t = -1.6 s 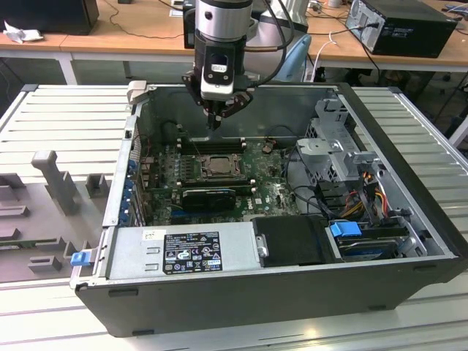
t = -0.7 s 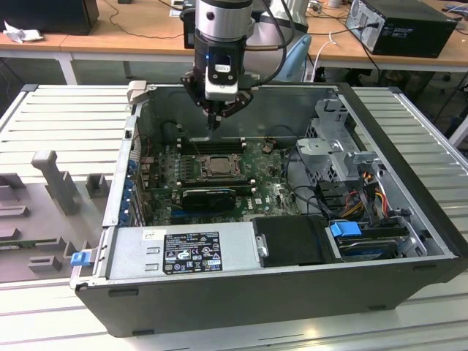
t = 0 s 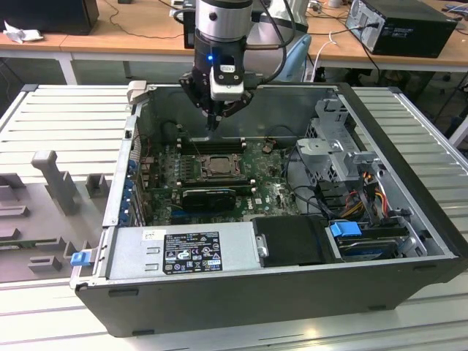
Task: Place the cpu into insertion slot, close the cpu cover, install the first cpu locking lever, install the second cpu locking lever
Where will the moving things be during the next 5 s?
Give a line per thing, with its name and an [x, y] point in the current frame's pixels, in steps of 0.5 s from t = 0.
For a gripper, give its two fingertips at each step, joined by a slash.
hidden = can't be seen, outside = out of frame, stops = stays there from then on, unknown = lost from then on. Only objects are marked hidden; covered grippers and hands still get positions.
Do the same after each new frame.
gripper: [213, 129]/[212, 129] [212, 130]/[212, 130] [212, 131]/[212, 131] [216, 132]/[216, 132] [217, 133]/[217, 133] [216, 136]/[216, 136] [207, 138]/[207, 138] [196, 141]/[196, 141] [189, 145]/[188, 145] [182, 147]/[181, 147] [182, 140]/[181, 140]

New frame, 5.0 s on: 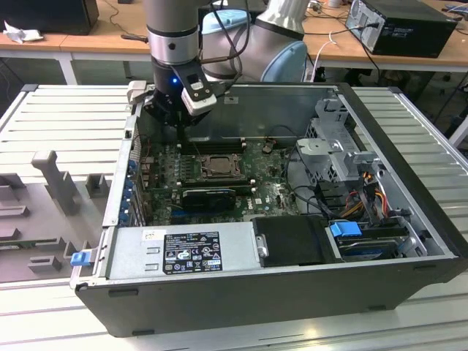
first metal CPU locking lever: [194, 145] [195, 144] [196, 144] [197, 144] [199, 143] [199, 143] [200, 143] [201, 143] [203, 144] [205, 144] [208, 144]
gripper: [182, 140]/[181, 140] [186, 139]/[186, 139] [190, 139]/[189, 139] [192, 139]/[191, 139] [193, 139]/[192, 139] [194, 139]/[193, 139] [195, 139]/[194, 139] [196, 139]/[196, 139] stops

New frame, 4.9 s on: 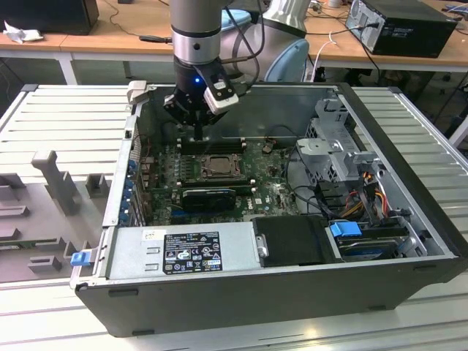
first metal CPU locking lever: [207, 144] [210, 146] [214, 147] [216, 148] stops
gripper: [199, 139]/[199, 139] [200, 139]/[200, 139] [201, 139]/[201, 139] [202, 139]/[202, 139] [203, 139]/[203, 139] [205, 138]/[205, 138] [206, 139]/[205, 139] [206, 144]/[206, 144] [217, 145]/[217, 145] stops

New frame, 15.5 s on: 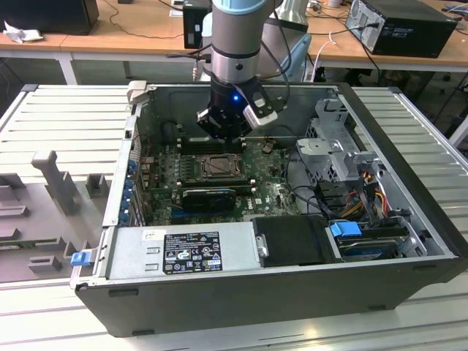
gripper: [227, 151]/[227, 151] [228, 146]/[228, 146] [228, 146]/[228, 146] [229, 151]/[228, 151] [230, 159]/[229, 159] [229, 163]/[229, 163] [229, 169]/[229, 169] [221, 171]/[220, 171] [212, 173]/[212, 173] [210, 176]/[210, 176] [207, 174]/[207, 174]

